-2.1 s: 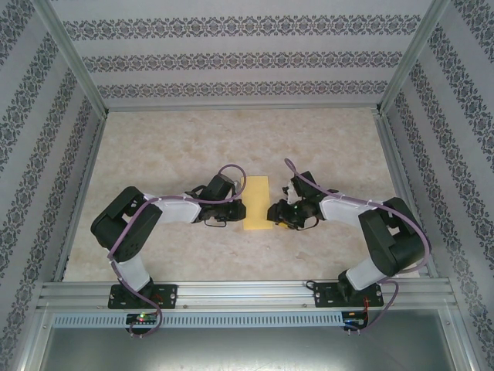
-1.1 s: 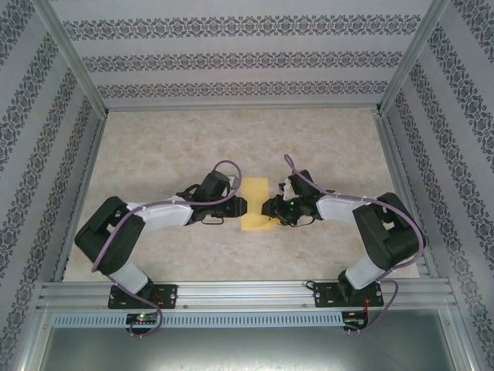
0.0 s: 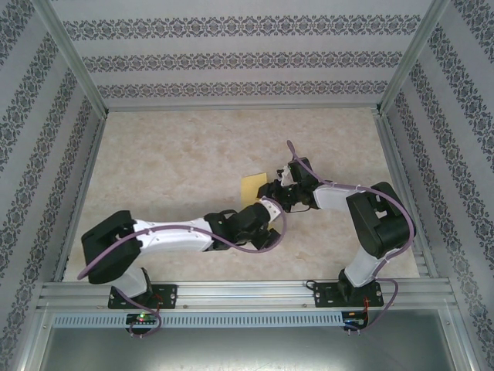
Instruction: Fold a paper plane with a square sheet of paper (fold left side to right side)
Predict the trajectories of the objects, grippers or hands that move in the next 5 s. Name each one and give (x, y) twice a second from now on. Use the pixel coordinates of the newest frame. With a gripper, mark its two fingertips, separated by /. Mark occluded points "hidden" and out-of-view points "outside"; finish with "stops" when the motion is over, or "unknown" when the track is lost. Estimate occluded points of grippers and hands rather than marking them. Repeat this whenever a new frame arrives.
robot's left gripper: (264, 221)/(276, 233) (260, 217)/(272, 229) (263, 220)/(264, 221) (253, 214)/(254, 214) (246, 211)/(247, 211) (246, 208)/(247, 208) stops
robot's right gripper: (256, 198)/(262, 203) (256, 197)/(262, 203) (257, 198)/(263, 204) (271, 179)/(279, 184) (267, 214)/(267, 214) (266, 222)/(266, 222) (267, 223)/(267, 223) (267, 223)/(267, 223) (267, 223)/(267, 223) (267, 223)/(267, 223) (267, 215)/(267, 215)

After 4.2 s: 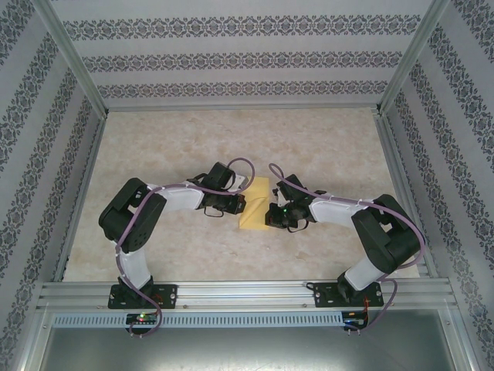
robot's left gripper: (243, 207)/(244, 207) (244, 207)/(244, 207) (244, 207)/(244, 207) (244, 207)/(244, 207) (244, 207)/(244, 207) (243, 206)/(245, 207) (242, 198)/(246, 200) (251, 221)/(255, 222) (249, 222)/(252, 222) (247, 224)/(250, 224) (243, 228)/(245, 228)
robot's right gripper: (267, 223)/(267, 223) (267, 223)/(267, 223) (260, 204)/(260, 204) (250, 202)/(250, 202) (253, 208)/(253, 208) stops

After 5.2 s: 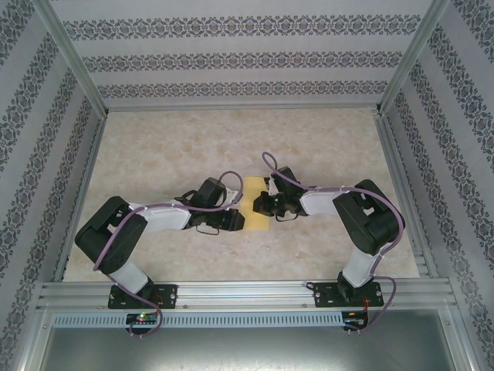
robot's right gripper: (255, 209)/(255, 209) (255, 209)/(255, 209) (255, 208)/(255, 208) (247, 213)/(247, 213) (248, 214)/(248, 214) (254, 213)/(254, 213) (265, 207)/(265, 207) (269, 198)/(270, 198) (249, 214)/(249, 214) (254, 211)/(254, 211) (270, 204)/(270, 204)

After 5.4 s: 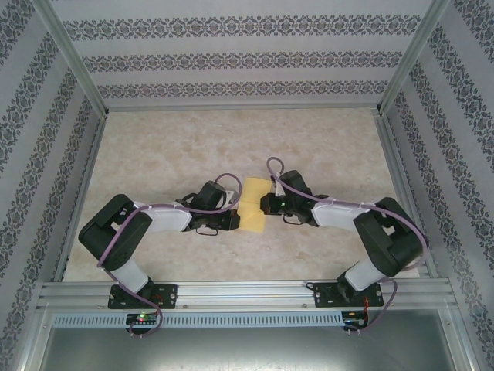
yellow paper sheet: (254, 205) (253, 205) (253, 205) (253, 206) (254, 206) (254, 206) (254, 206) (254, 206) (256, 190) (260, 162) (248, 157)
robot's left gripper: (239, 223)/(239, 223) (241, 221)/(242, 221) (249, 220)/(250, 220) (243, 221)/(243, 221) (229, 219)/(232, 218) (237, 205)/(246, 204) (243, 203)/(243, 203) (240, 199)/(241, 199) (224, 194)/(234, 194) (212, 174)/(225, 172) (227, 164)/(233, 165)
robot's right gripper: (262, 204)/(262, 204) (257, 208)/(257, 208) (257, 209)/(257, 209) (257, 209)/(257, 209) (256, 207)/(260, 208) (273, 198)/(289, 202) (266, 201)/(284, 206) (250, 202)/(261, 206) (254, 200)/(254, 200) (262, 164)/(262, 164) (246, 167)/(246, 167)

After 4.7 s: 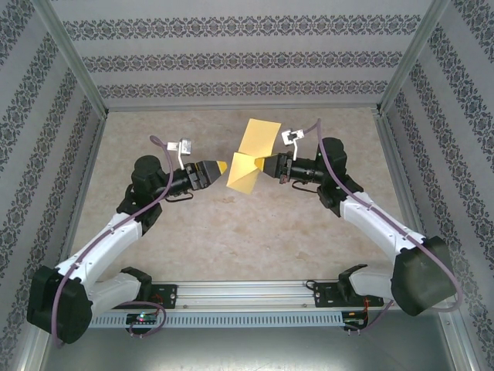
yellow paper sheet: (252, 155) (246, 158) (241, 163) (238, 170) (225, 183) (228, 205) (238, 212) (243, 211) stops
robot's left gripper: (217, 166)/(227, 166) (229, 165)/(234, 166) (230, 164)/(232, 165) (228, 176)/(229, 176) (219, 192)/(220, 193) (230, 209)/(231, 209) (245, 212)/(247, 213) (246, 202)/(263, 202) (218, 208)/(232, 205) (224, 215)/(238, 211) (227, 216)/(240, 212)
robot's right gripper: (256, 162)/(256, 162) (246, 167)/(246, 167) (246, 169)/(247, 168) (271, 167)/(285, 165) (313, 174)/(340, 179) (313, 177)/(340, 183) (310, 180)/(336, 185) (289, 187)/(312, 192) (252, 188)/(262, 189) (247, 188)/(256, 189) (249, 190)/(256, 191)

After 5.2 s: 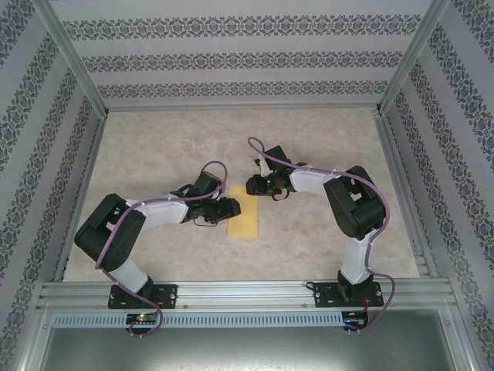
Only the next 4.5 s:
robot's left gripper: (228, 216)/(239, 212) (233, 214)/(235, 213) (236, 213)/(237, 213) (237, 213)/(238, 213) (238, 212)/(238, 211) (224, 206)/(233, 202) (243, 194)/(245, 194) (246, 199)/(247, 198) stops
robot's right gripper: (249, 190)/(256, 191) (247, 188)/(258, 188) (249, 215)/(264, 204) (239, 244)/(251, 226) (243, 232)/(243, 232) (245, 231)/(245, 231) (245, 229)/(245, 229) (253, 219)/(253, 219) (259, 214)/(259, 214) (259, 214)/(259, 214)

